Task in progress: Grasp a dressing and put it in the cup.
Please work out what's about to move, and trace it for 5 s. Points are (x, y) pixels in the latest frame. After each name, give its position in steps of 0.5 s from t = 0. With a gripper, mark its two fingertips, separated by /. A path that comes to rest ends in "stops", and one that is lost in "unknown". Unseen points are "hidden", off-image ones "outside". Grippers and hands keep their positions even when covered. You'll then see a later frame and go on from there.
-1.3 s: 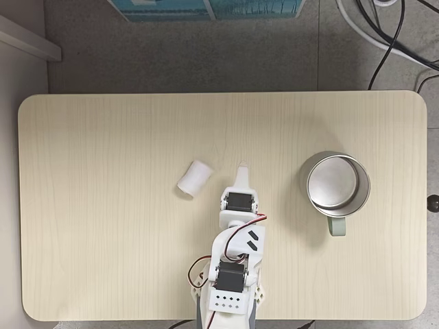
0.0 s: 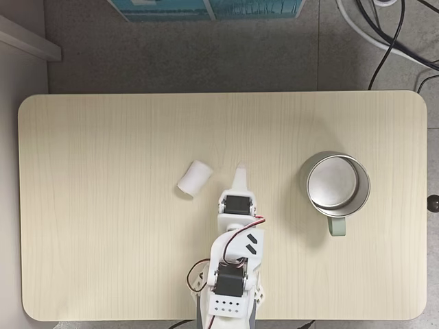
white gauze dressing roll: (195, 178) (195, 178) (195, 178) (195, 178) (195, 178) (195, 179) (202, 184) (244, 186) (302, 184) (348, 187) (342, 189)
white robot gripper: (241, 163)/(241, 169) (203, 172)/(206, 179) (177, 172)/(189, 187) (171, 161)/(198, 191) (177, 166)/(203, 187) (183, 171)/(203, 186) (194, 176)/(209, 190) (240, 176)/(246, 191) (303, 173)/(300, 189) (352, 174)/(344, 192) (355, 169)/(341, 194)

